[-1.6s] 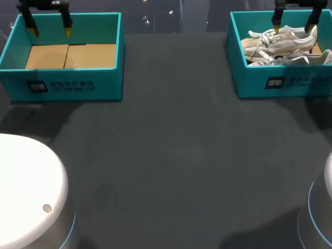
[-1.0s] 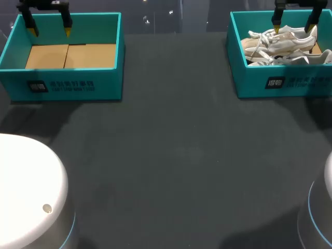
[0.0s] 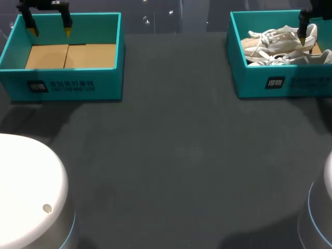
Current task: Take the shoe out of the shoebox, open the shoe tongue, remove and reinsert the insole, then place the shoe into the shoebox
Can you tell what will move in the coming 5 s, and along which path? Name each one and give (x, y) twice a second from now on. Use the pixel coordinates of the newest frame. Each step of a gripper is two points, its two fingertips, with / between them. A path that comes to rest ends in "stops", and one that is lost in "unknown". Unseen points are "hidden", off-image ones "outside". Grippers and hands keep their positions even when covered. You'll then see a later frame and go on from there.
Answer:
white sneaker: (292, 66) (292, 66) (292, 66) (292, 66) (292, 66) (291, 66) (291, 65) (291, 62) (292, 58) (293, 53) (294, 48)
robot's right gripper: (304, 46)/(331, 44) (314, 54)/outside (319, 58)/outside (321, 64)/outside (318, 68)/outside (318, 71)/(330, 70) (323, 71)/(329, 70) (326, 67)/(331, 67) (329, 62)/outside outside outside

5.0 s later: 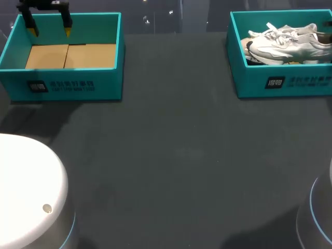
white sneaker: (294, 48) (293, 39) (292, 30) (281, 28) (257, 39) (237, 69) (223, 101) (211, 129) (200, 146) (192, 154) (189, 158)
robot's right gripper: outside outside outside (329, 25)/outside (305, 33)/(312, 32) (288, 65)/(295, 65) (275, 103)/(282, 102) (262, 128)/(269, 128) (252, 142)/(258, 142) (241, 150)/(247, 150) (237, 155)/(243, 155)

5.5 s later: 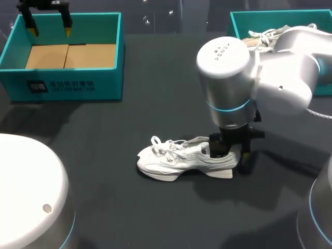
robot's right gripper: (236, 156)/(242, 156) (227, 152)/(251, 151) (230, 138)/(260, 132) (253, 134)/(278, 124) (272, 131)/(284, 120) (293, 129)/(293, 112) (301, 133)/(298, 111) (304, 135)/(302, 113) (304, 146)/(301, 122) (301, 157)/(298, 133) (297, 165)/(294, 140)

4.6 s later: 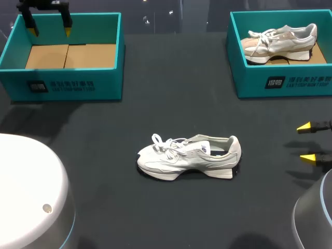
robot's right gripper: (299, 159)/(297, 135) (296, 164)/(294, 139) (297, 165)/(294, 140) (282, 169)/(281, 143) (263, 169)/(263, 144) (248, 173)/(249, 149) (239, 172)/(239, 149) (231, 172)/(230, 149) (226, 171)/(225, 148) (220, 173)/(219, 149) (217, 171)/(216, 150)

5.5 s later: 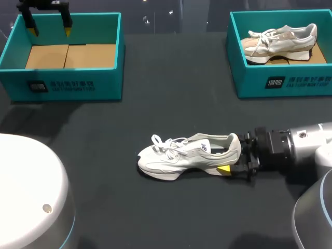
robot's left gripper: (40, 35)/(67, 35) (40, 35)/(67, 35) (53, 42)/(82, 41) (72, 62)/(103, 61) (113, 91)/(146, 91) (143, 108)/(176, 108) (168, 119)/(200, 121) (189, 129)/(219, 132) (197, 137)/(225, 142) (195, 136)/(220, 142) (188, 141)/(213, 146)

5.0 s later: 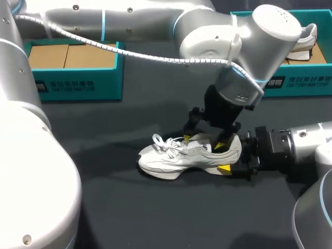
robot's left gripper: (188, 141)/(213, 146) (188, 142)/(208, 147) (189, 142)/(203, 146) (190, 145)/(202, 149) (191, 140)/(198, 143) (188, 138)/(189, 138) (163, 132)/(164, 132) (149, 140)/(150, 140) (135, 140)/(147, 142) (133, 135)/(148, 136) (144, 124)/(164, 126)

